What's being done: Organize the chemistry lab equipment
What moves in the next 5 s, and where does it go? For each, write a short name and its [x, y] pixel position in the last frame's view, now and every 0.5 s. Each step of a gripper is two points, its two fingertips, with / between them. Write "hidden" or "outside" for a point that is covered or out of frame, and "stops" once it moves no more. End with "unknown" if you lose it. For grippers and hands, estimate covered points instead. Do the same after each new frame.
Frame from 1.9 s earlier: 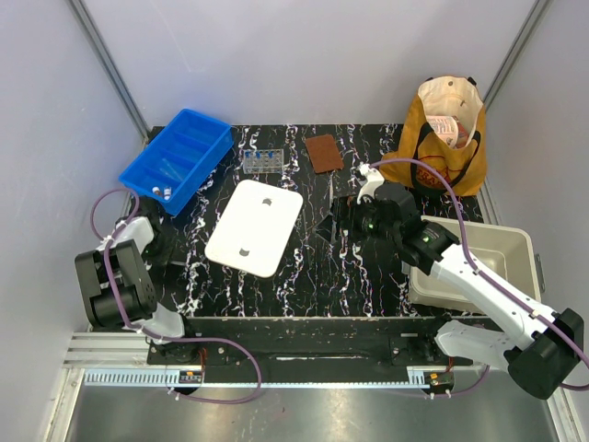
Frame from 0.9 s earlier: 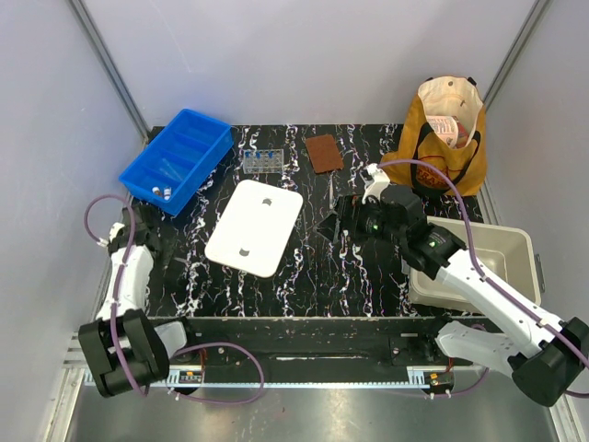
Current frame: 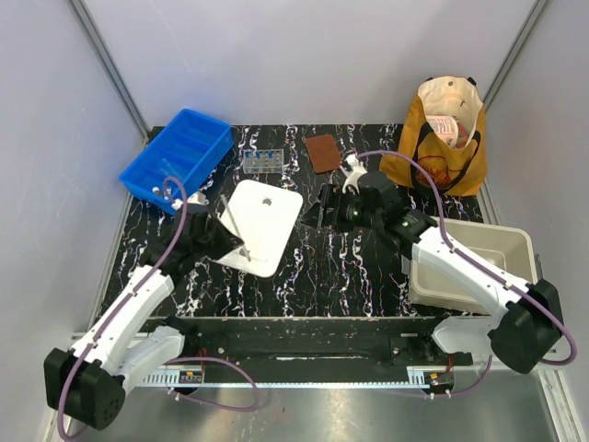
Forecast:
glass tube: [236, 227] [284, 228] [291, 224] [294, 220] [310, 205] [362, 191] [417, 218] hidden hidden hidden [462, 271]
robot's left gripper: [242, 242]/[242, 242] [283, 244]/[283, 244] [290, 240]/[290, 240] [292, 239]/[292, 239] [274, 239]/[295, 242] [236, 233]/[265, 239] [227, 235]/[257, 241] [227, 235]/[257, 241] [227, 235]/[257, 241] [225, 234]/[255, 239] [221, 234]/[252, 238]
robot's right gripper: [299, 221]/[319, 221] [285, 223]/[295, 225] [285, 223]/[293, 227] [289, 221]/[289, 221] [301, 208]/[301, 208] [367, 183]/[367, 183] [431, 216]/[431, 216] [462, 232]/[462, 232] [462, 252]/[462, 252] [461, 263]/[461, 263] [459, 266]/[461, 269]

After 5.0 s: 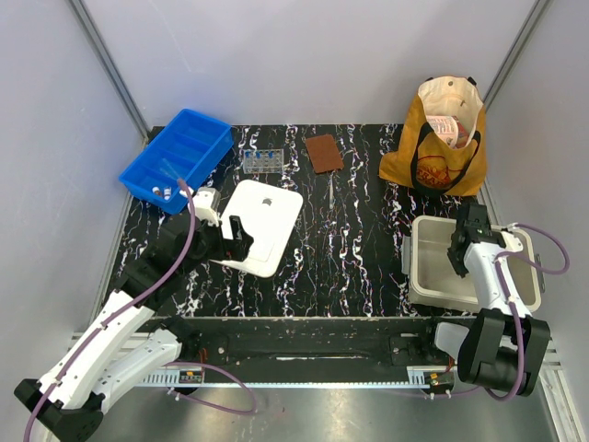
thin stirring rod: [305, 227] [305, 227] [305, 227] [305, 227] [305, 227] [305, 227] [308, 234] [317, 247] [322, 243] [345, 237] [408, 235]
robot's left gripper: [221, 234]/[252, 238] [218, 236]/[249, 242] [221, 236]/[251, 245] [212, 234]/[243, 243] [201, 232]/[233, 238] stops
robot's right gripper: [459, 266]/[461, 269] [470, 232]/[474, 238] [414, 195]/[421, 200] [333, 219]/[342, 220] [306, 227]/[314, 227] [303, 233]/[309, 232] [308, 234]/[310, 234] [318, 242]/[318, 242] [322, 231]/[322, 231] [340, 207]/[340, 207] [425, 199]/[425, 199]

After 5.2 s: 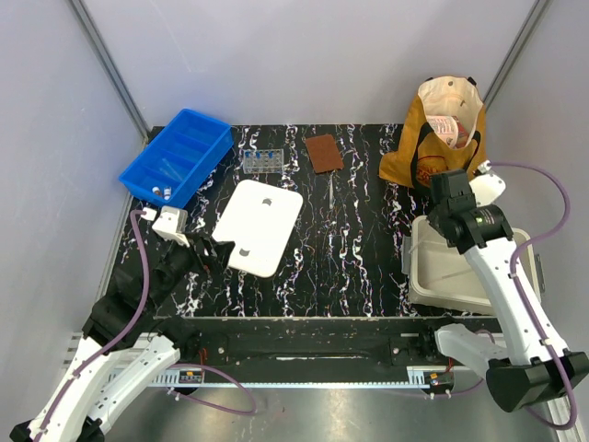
thin stirring rod: [429, 235] [455, 261] [464, 272] [468, 283] stops
robot's right gripper: [443, 220]/[443, 220] [460, 250]/[460, 250] [464, 259]/[464, 259] [458, 264]/[459, 265] [457, 256]/[460, 262] [442, 191]/[447, 197] [360, 160]/[372, 165] [326, 178]/[340, 179] [327, 190]/[339, 190] [327, 187]/[334, 187] [335, 193]/[335, 193]

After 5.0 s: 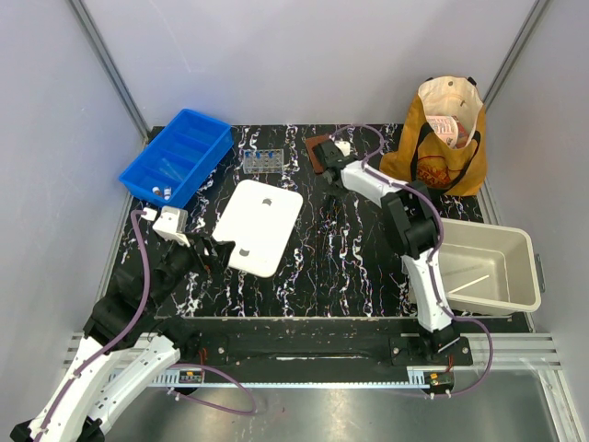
metal tweezers: [332, 192] [345, 192] [391, 200] [435, 241] [439, 256] [442, 269] stops
white box lid: [254, 227] [254, 227] [254, 227] [254, 227] [254, 227] [254, 227] [254, 227] [254, 227] [254, 227] [254, 227] [267, 232]
robot's left gripper: [202, 233]/[234, 241] [203, 234]/[234, 241] [203, 234]/[234, 241] [203, 234]/[235, 242] [204, 235]/[235, 242] [204, 235]/[235, 242] [204, 235]/[236, 242] [227, 235]/[255, 241] [255, 246]/[277, 251] [274, 259]/[285, 262] [282, 269]/[282, 269]
robot's right gripper: [334, 193]/[335, 193] [339, 189]/[340, 190] [398, 181]/[399, 182] [446, 229]/[447, 229] [457, 259]/[457, 259] [454, 260]/[456, 262] [457, 238]/[462, 245] [434, 193]/[444, 198] [374, 206]/[402, 209] [374, 218]/[401, 219] [366, 217]/[391, 216]

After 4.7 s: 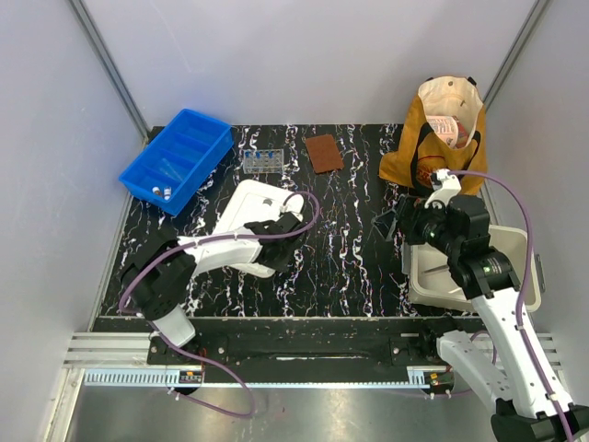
white box lid: [254, 227] [275, 236] [280, 247] [283, 252] [285, 253] [280, 246] [274, 237] [281, 220] [295, 191] [310, 169] [324, 179]
robot's left gripper: [277, 265]/[282, 267] [287, 259]/[287, 259] [283, 282]/[283, 282] [283, 284]/[283, 284] [281, 284]/[281, 284] [271, 268]/[275, 270] [241, 205]/[267, 208] [214, 208]/[240, 204] [247, 220]/[263, 217] [257, 204]/[264, 200] [262, 197]/[259, 195]
robot's right gripper: [374, 220]/[401, 219] [361, 210]/[382, 204] [338, 230]/[350, 207] [303, 281]/[307, 246] [292, 283]/[290, 250] [283, 261]/[282, 258] [276, 255]/[278, 251] [288, 219]/[292, 216] [315, 178]/[318, 177] [327, 183]/[329, 183] [351, 198]/[351, 199]

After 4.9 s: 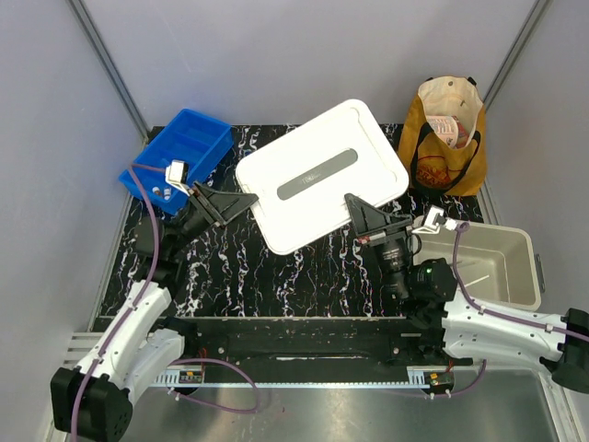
white box lid: [322, 176] [329, 186] [321, 182] [352, 196] [412, 225] [456, 243] [471, 250] [476, 256] [475, 260] stops
robot's left gripper: [258, 196]/[257, 194] [288, 207]/[287, 205] [279, 199]/[279, 198] [307, 204]/[308, 203] [371, 225]/[372, 224] [419, 240]/[421, 239] [435, 249]/[436, 248] [444, 251]/[445, 250] [440, 257]/[445, 254] [426, 252]/[436, 248] [406, 237]/[422, 235]
robot's right gripper: [348, 194]/[348, 194] [358, 201]/[357, 202] [378, 205]/[386, 213] [408, 183]/[432, 183] [326, 214]/[346, 193] [312, 220]/[323, 198] [320, 223]/[329, 202] [321, 221]/[331, 201] [333, 222]/[341, 201] [341, 222]/[349, 202] [340, 219]/[352, 201]

